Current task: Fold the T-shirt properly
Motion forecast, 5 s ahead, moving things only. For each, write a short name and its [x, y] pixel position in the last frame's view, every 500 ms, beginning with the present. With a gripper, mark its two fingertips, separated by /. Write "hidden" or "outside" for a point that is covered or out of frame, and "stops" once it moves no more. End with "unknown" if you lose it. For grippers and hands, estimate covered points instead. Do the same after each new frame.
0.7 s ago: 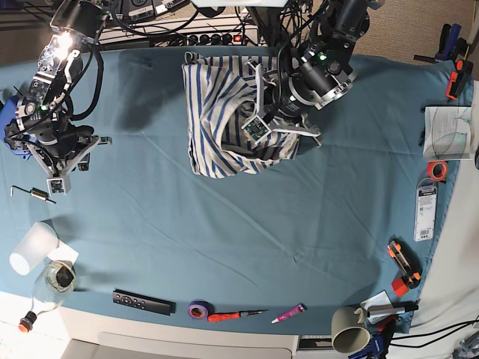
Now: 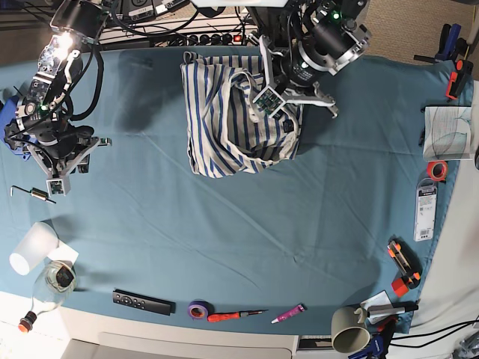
robot's left gripper: [263, 103]/[261, 101] [277, 79]/[275, 77] [278, 66]/[276, 65] [326, 80]/[305, 69] [295, 105]/[285, 101] [236, 86]/[236, 85] [237, 94]/[237, 94] [253, 83]/[253, 83] [274, 84]/[274, 84] [292, 111]/[292, 111] [322, 128]/[322, 128]
robot's right gripper: [87, 160]/[77, 161] [87, 163]/[77, 164] [87, 165]/[77, 165] [88, 166]/[77, 167] [88, 167]/[77, 168] [88, 167]/[77, 168] [88, 168]/[77, 168] [88, 168]/[77, 168] [90, 170]/[79, 171] [149, 164]/[141, 169] [204, 129]/[198, 135]

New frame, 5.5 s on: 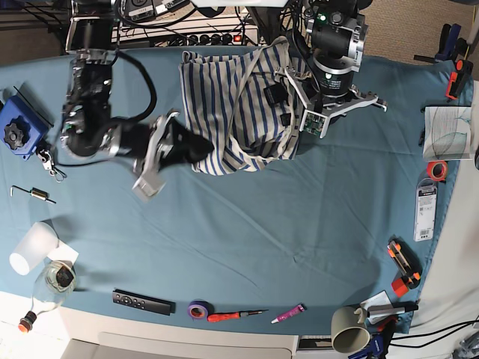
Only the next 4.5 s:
robot's left gripper: [322, 128]/[322, 128] [337, 128]/[336, 128] [344, 128]/[343, 128] [353, 107]/[352, 107] [392, 82]/[392, 82] [394, 35]/[394, 35] [386, 5]/[385, 5] outside [371, 0]/[370, 0] [355, 3]/[354, 3]
robot's right gripper: [209, 143]/[203, 151] [235, 116]/[231, 123] [234, 109]/[229, 113] [184, 143]/[178, 149] [118, 130]/[110, 133] [119, 63]/[110, 67] outside outside outside [165, 13]/[156, 15]

